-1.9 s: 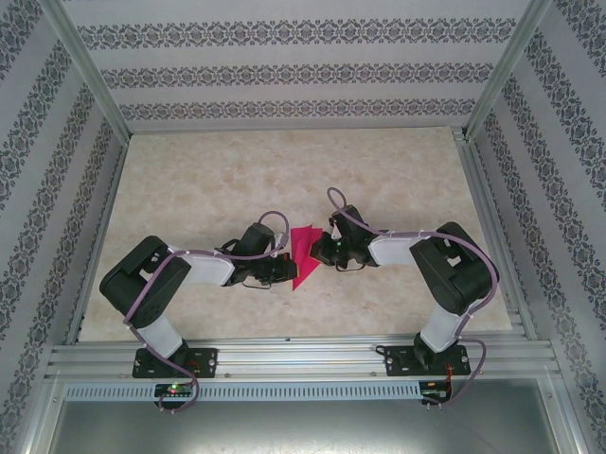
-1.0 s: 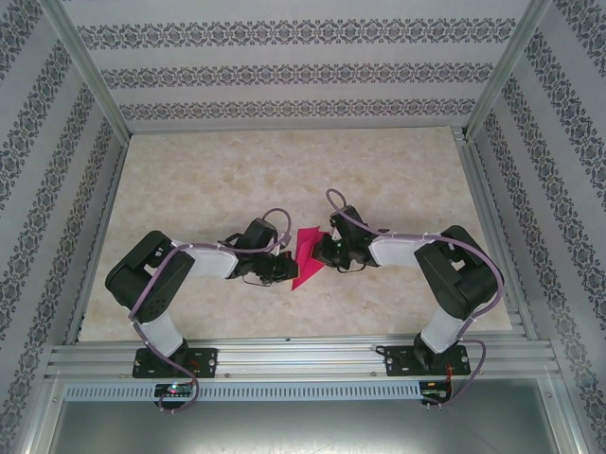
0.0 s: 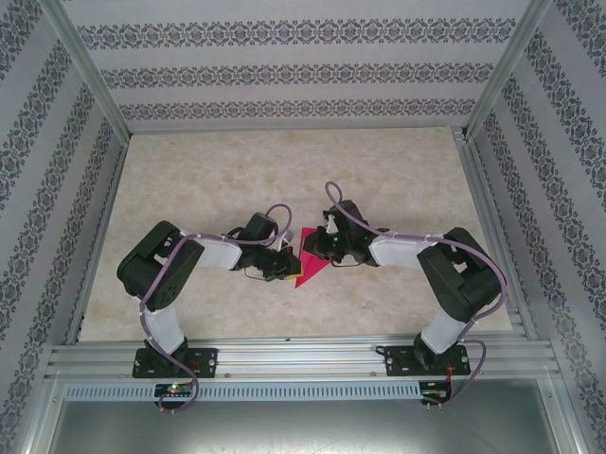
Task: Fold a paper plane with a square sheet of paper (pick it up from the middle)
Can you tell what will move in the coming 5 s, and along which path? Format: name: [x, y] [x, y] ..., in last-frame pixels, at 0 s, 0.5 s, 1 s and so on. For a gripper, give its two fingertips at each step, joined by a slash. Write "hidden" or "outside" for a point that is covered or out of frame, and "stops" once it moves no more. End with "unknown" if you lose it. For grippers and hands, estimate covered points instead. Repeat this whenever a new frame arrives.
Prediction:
robot's left gripper: [302, 274]/[303, 273] [303, 274]/[303, 274] [303, 274]/[304, 274] [304, 274]/[304, 274] [303, 274]/[304, 274] [301, 274]/[305, 272] [298, 277]/[299, 276] [299, 280]/[300, 280] [297, 285]/[301, 284] [283, 277]/[292, 274] [289, 274]/[297, 271]

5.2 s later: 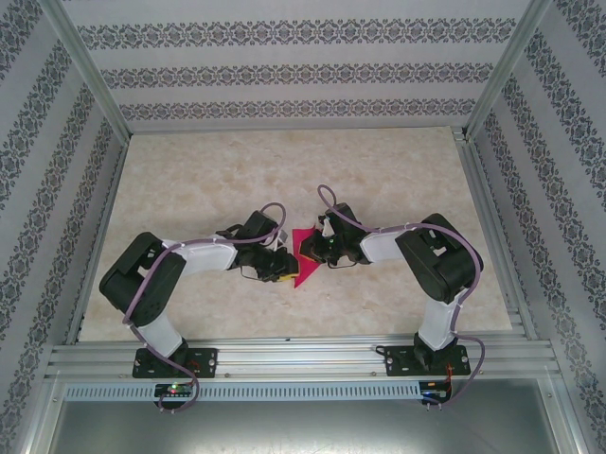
robot's left gripper: [294, 276]/[299, 274] [297, 278]/[298, 278] [301, 284]/[302, 284] [298, 287]/[303, 286] [261, 269]/[269, 265] [276, 271]/[281, 268] [295, 276]/[299, 274] [297, 285]/[301, 283] [297, 287]/[300, 286] [296, 275]/[299, 274] [294, 283]/[297, 281]

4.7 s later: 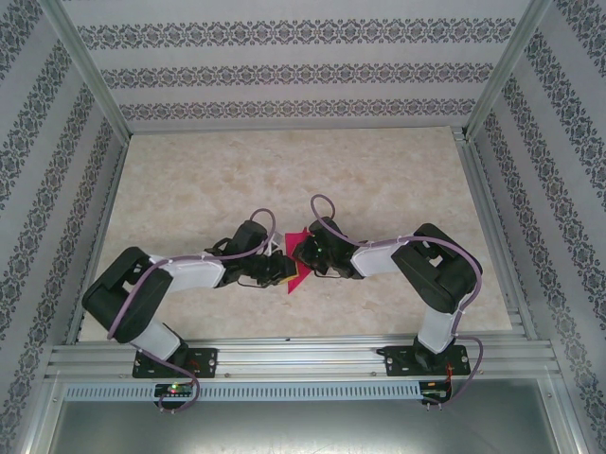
robot's left gripper: [296, 275]/[299, 273] [294, 284]/[297, 283] [291, 294]/[293, 293] [273, 294]/[276, 292] [288, 269]/[291, 267] [291, 271]/[293, 270] [289, 277]/[290, 277] stops
robot's right gripper: [295, 255]/[297, 257] [295, 255]/[297, 257] [296, 255]/[297, 257] [296, 257]/[297, 258] [295, 259]/[296, 260] [294, 259]/[296, 260] [292, 256]/[295, 259] [294, 245]/[295, 246] [296, 258]/[297, 258] [306, 243]/[308, 244] [320, 225]/[322, 226]

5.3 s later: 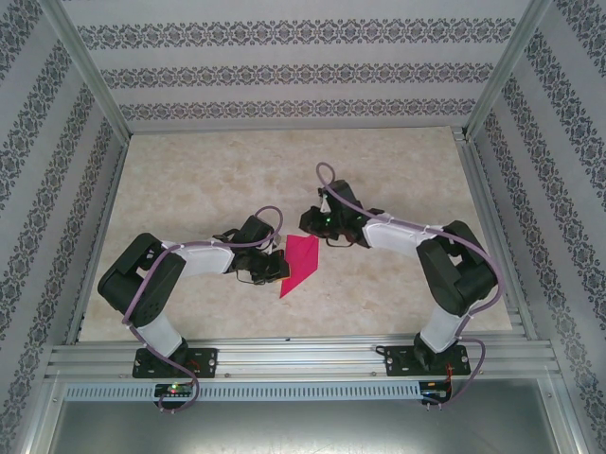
robot's left gripper: [288, 277]/[288, 277] [288, 277]/[288, 277] [288, 278]/[288, 277] [288, 277]/[288, 277] [288, 277]/[288, 277] [291, 265]/[292, 264] [302, 263]/[305, 261] [296, 270]/[298, 270] [297, 270]/[298, 270] [293, 278]/[294, 278] [284, 293]/[285, 293]
robot's right gripper: [302, 224]/[304, 225] [302, 249]/[304, 249] [313, 237]/[315, 238] [310, 227]/[312, 228] [304, 248]/[306, 249] [305, 248]/[306, 249] [305, 248]/[306, 249] [304, 248]/[306, 249] [298, 252]/[300, 253] stops

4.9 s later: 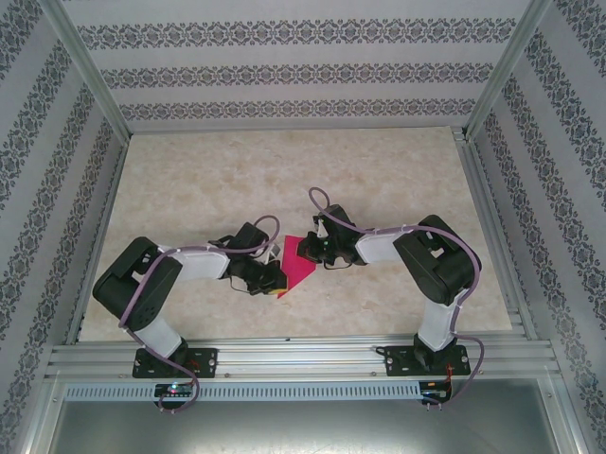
robot's left gripper: [286, 291]/[287, 291] [279, 300]/[280, 299] [290, 278]/[293, 277] [284, 295]/[286, 294] [274, 297]/[277, 296] [283, 288]/[286, 286] stops
robot's right gripper: [299, 253]/[300, 253] [299, 253]/[300, 253] [299, 253]/[300, 254] [299, 253]/[300, 253] [299, 253]/[300, 253] [299, 253]/[300, 253] [302, 246]/[304, 247] [293, 261]/[295, 261] [311, 240]/[312, 241] [319, 227]/[321, 228] [302, 251]/[303, 251]

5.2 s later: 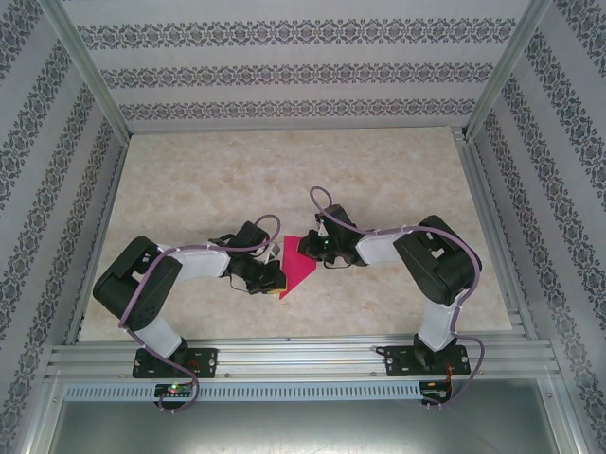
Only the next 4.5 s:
robot's left gripper: [285, 291]/[286, 290] [268, 310]/[270, 309] [264, 282]/[267, 281] [268, 258]/[280, 255] [276, 257]/[288, 254] [279, 261]/[289, 258] stops
robot's right gripper: [300, 250]/[301, 250] [299, 250]/[300, 250] [292, 251]/[294, 251] [316, 240]/[327, 242] [313, 256]/[324, 262] [309, 259]/[318, 264] [309, 259]/[317, 265] [304, 257]/[311, 262] [310, 254]/[319, 259] [302, 260]/[309, 263]

